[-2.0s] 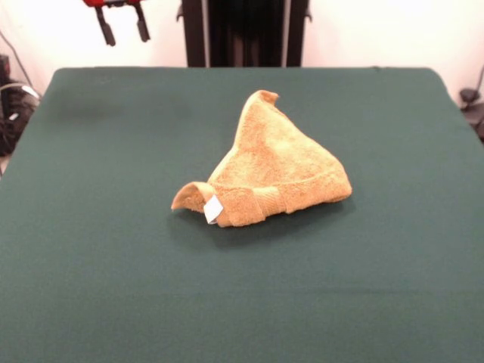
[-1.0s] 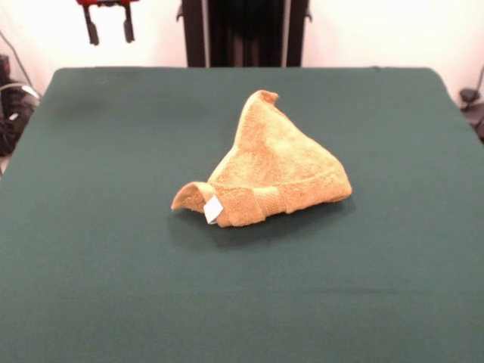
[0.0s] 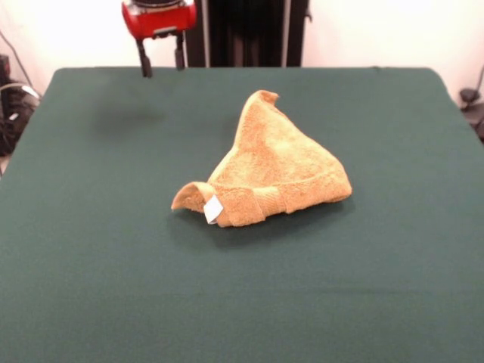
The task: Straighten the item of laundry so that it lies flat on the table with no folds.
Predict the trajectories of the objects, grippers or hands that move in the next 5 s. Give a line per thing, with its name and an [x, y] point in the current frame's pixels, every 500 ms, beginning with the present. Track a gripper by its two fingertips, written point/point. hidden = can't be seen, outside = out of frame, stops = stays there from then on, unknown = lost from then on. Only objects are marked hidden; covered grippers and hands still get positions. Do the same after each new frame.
orange towel: [270, 168] [270, 168] [270, 168] [270, 168] [270, 168] [270, 168] [270, 168] [269, 169] [270, 170] [271, 174] [273, 177]
gripper: [183, 71]/[160, 77] [190, 79]/[167, 84] [201, 84]/[178, 90] [209, 88]/[186, 94] [228, 90]/[205, 95] [246, 90]/[222, 95] [259, 92]/[235, 97] [267, 99]/[244, 103] [267, 101]/[243, 104] [259, 95]/[232, 96] [248, 88]/[219, 88]

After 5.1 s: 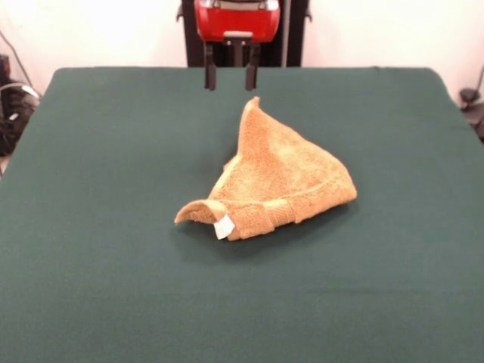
gripper: [249, 88]/[220, 88] [252, 91]/[223, 91] [260, 91]/[231, 91] [288, 93]/[260, 94] [294, 111]/[267, 112] [268, 112]/[240, 112] [262, 97]/[233, 97] [269, 101]/[240, 102] [271, 107]/[242, 107] [269, 107]/[240, 108] [266, 108]/[237, 108]

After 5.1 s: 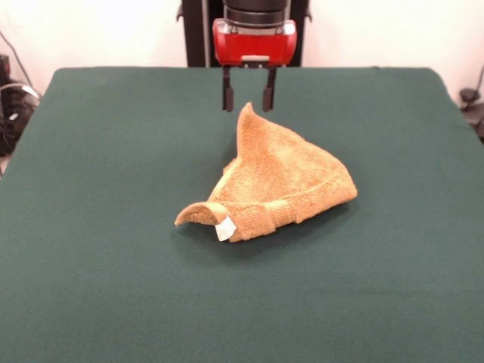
orange towel: [274, 179] [273, 179] [273, 179] [274, 180] [275, 182] [271, 178] [257, 165] [233, 158] [210, 158] [204, 159] [191, 147]
gripper: [265, 109]/[237, 109] [262, 120]/[234, 120] [262, 128]/[240, 128] [250, 130]/[250, 130] [249, 128]/[249, 128] [250, 116]/[250, 116] [239, 89]/[239, 89] [189, 89]/[189, 89] [167, 99]/[167, 99] [175, 102]/[175, 102] [153, 80]/[153, 80]

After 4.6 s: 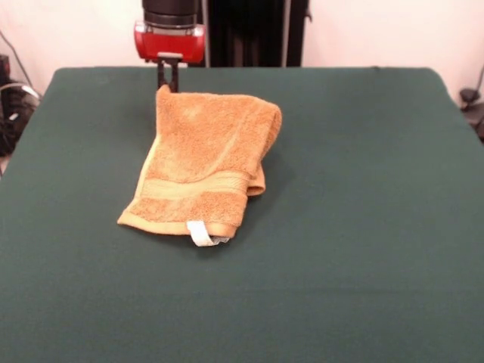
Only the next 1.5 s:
orange towel: [204, 160] [188, 144] [152, 123] [159, 126]
gripper: [174, 101]/[174, 101] [143, 72]/[143, 72] [104, 42]/[104, 42] [123, 67]/[123, 67]

